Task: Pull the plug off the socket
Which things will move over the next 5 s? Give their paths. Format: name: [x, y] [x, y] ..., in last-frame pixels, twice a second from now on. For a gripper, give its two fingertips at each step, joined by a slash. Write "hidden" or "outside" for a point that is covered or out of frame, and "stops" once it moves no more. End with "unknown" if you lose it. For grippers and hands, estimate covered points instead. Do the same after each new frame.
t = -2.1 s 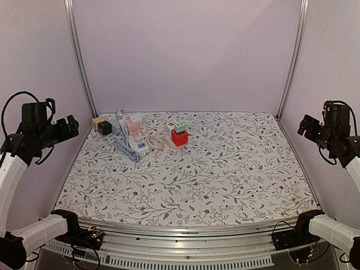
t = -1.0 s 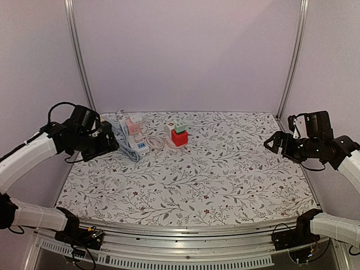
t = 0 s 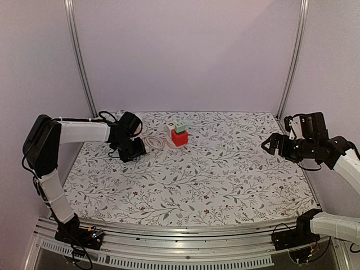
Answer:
beige cube plug: [98, 123] hidden hidden [99, 123] [100, 126] [105, 138] [111, 154] [116, 164] hidden [124, 177] [124, 177]
dark green cube plug: hidden hidden hidden [106, 128] hidden hidden hidden [129, 169] hidden [139, 178] [139, 178]
light blue power strip: hidden hidden hidden hidden hidden hidden hidden [136, 166] [139, 170] stops
white power strip with pink adapters: [134, 137] [134, 137] [134, 137] [134, 137] [136, 143] [148, 153] [163, 163] [178, 171] [183, 172] stops
pink socket with red and green cubes: [177, 135] [177, 135] [177, 135] [177, 135] [178, 135] [181, 136] [184, 138] [187, 139] [189, 140] [189, 140] hidden
bundled light blue cable: [127, 150] [127, 150] [127, 150] hidden hidden hidden hidden hidden [194, 196] stops
coiled pink cable: [154, 142] [154, 142] [154, 142] [155, 142] [158, 146] [171, 153] [189, 161] [205, 165] [211, 165] stops
robot's left gripper: [132, 159]/[144, 154] [131, 157]/[140, 153] [135, 156]/[140, 154] [134, 159]/[135, 158] [133, 165]/[134, 164] [139, 179]/[140, 179] [157, 199]/[158, 200] [194, 208]/[195, 209] [179, 193]/[203, 201] [130, 162]/[153, 164] [104, 172]/[123, 165]
robot's right gripper: [262, 146]/[279, 152] [261, 147]/[278, 153] [261, 142]/[278, 149] [260, 141]/[277, 147] [253, 141]/[271, 146] [245, 146]/[263, 149] [240, 151]/[259, 153] [247, 151]/[265, 154] [255, 154]/[273, 156] [234, 155]/[253, 154] [167, 163]/[186, 157]

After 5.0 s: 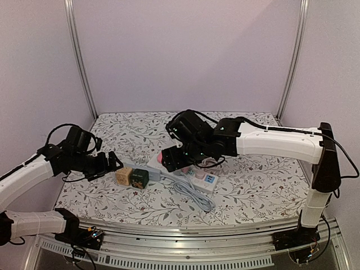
beige cube plug: [124, 177] [124, 177] [124, 177] [127, 180] [139, 189] [150, 198] [157, 206] [157, 206] [157, 206] [157, 206] [162, 209]
dark green cube plug: [139, 178] [139, 178] [139, 178] [143, 181] [155, 188] [167, 195] [175, 200] hidden hidden hidden hidden
light blue power strip: [142, 170] [142, 170] [142, 170] [145, 172] [154, 179] [163, 185] [169, 190] [169, 190] [168, 191] hidden hidden
white power strip with pink adapters: [183, 173] [183, 173] [183, 173] [185, 173] [191, 173] [197, 174] [201, 174] stops
bundled light blue cable: [194, 195] [194, 195] [194, 195] [198, 194] [212, 191] [225, 188] [231, 186] hidden hidden hidden hidden
coiled pink cable: [211, 165] [211, 165] [211, 165] [211, 165] hidden hidden hidden hidden [221, 159] stops
robot's left gripper: [105, 174]/[123, 166] [110, 178]/[126, 168] [113, 170]/[129, 163] [119, 169]/[133, 164] [123, 170]/[135, 166] [137, 188]/[150, 187] [141, 195]/[160, 194] [133, 187]/[154, 187] [144, 188]/[162, 187] [149, 189]/[166, 190] [151, 193]/[168, 193]
robot's right gripper: [163, 164]/[181, 158] [150, 175]/[165, 168] [150, 177]/[163, 172] [152, 177]/[163, 173] [153, 179]/[160, 175] [173, 187]/[181, 182] [190, 188]/[207, 179] [171, 198]/[193, 189] [169, 204]/[191, 197] [168, 204]/[191, 198] [172, 205]/[195, 198]

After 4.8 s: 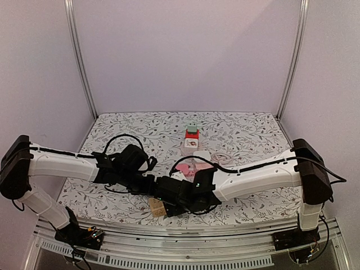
beige cube plug: [157, 206] [170, 215] [171, 216] hidden hidden hidden hidden hidden [173, 210] [174, 204] [174, 203]
dark green cube plug: hidden hidden hidden hidden hidden hidden [187, 201] [190, 201] [193, 197] [193, 191] hidden
light blue power strip: hidden hidden [177, 197] [179, 195] [179, 195] [179, 195] [179, 195] [179, 195] [179, 192] [179, 187] [179, 186]
robot's left gripper: [150, 191]/[167, 192] [159, 204]/[176, 205] [152, 197]/[171, 196] [137, 199]/[156, 197] [136, 202]/[155, 200] [136, 202]/[155, 200] [137, 204]/[155, 201] [140, 205]/[158, 202] [149, 201]/[166, 195] [155, 199]/[168, 193] [160, 196]/[171, 189]
robot's right gripper: [169, 205]/[192, 198] [181, 205]/[204, 198] [184, 204]/[208, 195] [166, 215]/[186, 205] [160, 219]/[178, 208] [165, 221]/[183, 210] [168, 222]/[183, 213] [170, 221]/[182, 213] [171, 217]/[183, 208] [170, 212]/[183, 203] [170, 211]/[182, 203]

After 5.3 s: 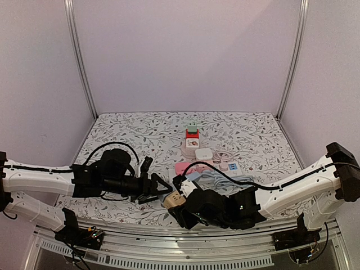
robot's left gripper: [162, 196]/[172, 190] [164, 195]/[173, 190] [165, 195]/[172, 190] [165, 195]/[172, 190] [165, 195]/[172, 190] [165, 195]/[172, 191] [162, 192]/[169, 188] [160, 190]/[167, 185] stops
robot's right gripper: [170, 211]/[182, 202] [169, 209]/[182, 202] [169, 209]/[182, 202] [169, 209]/[182, 202] [169, 209]/[182, 202] [171, 210]/[182, 202] [167, 209]/[179, 201] [164, 205]/[177, 199] [164, 209]/[177, 201] [164, 210]/[176, 202] [165, 206]/[178, 200]

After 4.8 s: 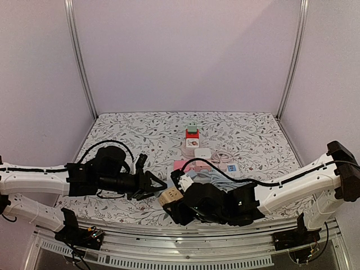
beige cube plug: [170, 199] [170, 198] [172, 197] [173, 197] [173, 196] [173, 196] [174, 194] [173, 192] [172, 189] stops
light blue power strip: [176, 183] [176, 183] [177, 182] [177, 181] [177, 181] [177, 181] [177, 179] [177, 177] stops
robot's left gripper: [160, 191]/[166, 186] [160, 190]/[166, 185] [160, 190]/[166, 185] [159, 191]/[166, 186] [161, 187]/[167, 182] [161, 189]/[167, 183] [162, 187]/[168, 182] [160, 181]/[165, 175] [159, 180]/[164, 174] [160, 182]/[165, 176] [161, 179]/[165, 173]
robot's right gripper: [164, 207]/[177, 201] [164, 205]/[178, 200] [165, 209]/[178, 201] [166, 209]/[178, 201] [166, 205]/[180, 198] [167, 209]/[179, 200] [169, 205]/[182, 198] [166, 198]/[180, 193] [166, 198]/[180, 191] [168, 200]/[180, 192] [168, 196]/[182, 190]

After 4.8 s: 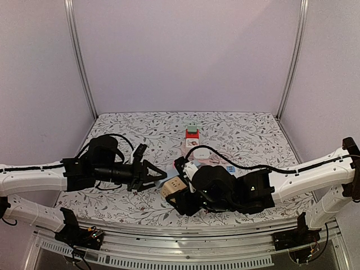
beige cube plug: [174, 188] [174, 188] [175, 189] [184, 183] [197, 175] [239, 161] [267, 152] hidden [263, 170] stops
dark green cube plug: hidden hidden hidden [179, 187] [176, 186] [172, 186] [169, 187] [168, 188] [165, 190] [162, 195] [161, 195]
light blue power strip: [177, 174] [177, 174] [177, 174] [171, 176] [166, 176] [163, 176] [160, 177] [159, 178] [156, 180] [153, 184] [153, 184]
robot's left gripper: [160, 180]/[165, 174] [161, 179]/[165, 173] [160, 181]/[165, 175] [154, 183]/[159, 177] [151, 181]/[156, 176] [143, 180]/[148, 174] [142, 180]/[147, 175] [141, 181]/[145, 176] [137, 183]/[141, 178] [135, 187]/[140, 181] [135, 186]/[139, 180]
robot's right gripper: [168, 197]/[182, 191] [168, 196]/[182, 191] [170, 200]/[182, 191] [177, 191]/[191, 186] [183, 187]/[197, 182] [243, 160]/[257, 160] [267, 159]/[279, 161] [261, 166]/[273, 167] [258, 168]/[270, 169] [256, 167]/[271, 169] [257, 159]/[276, 161]

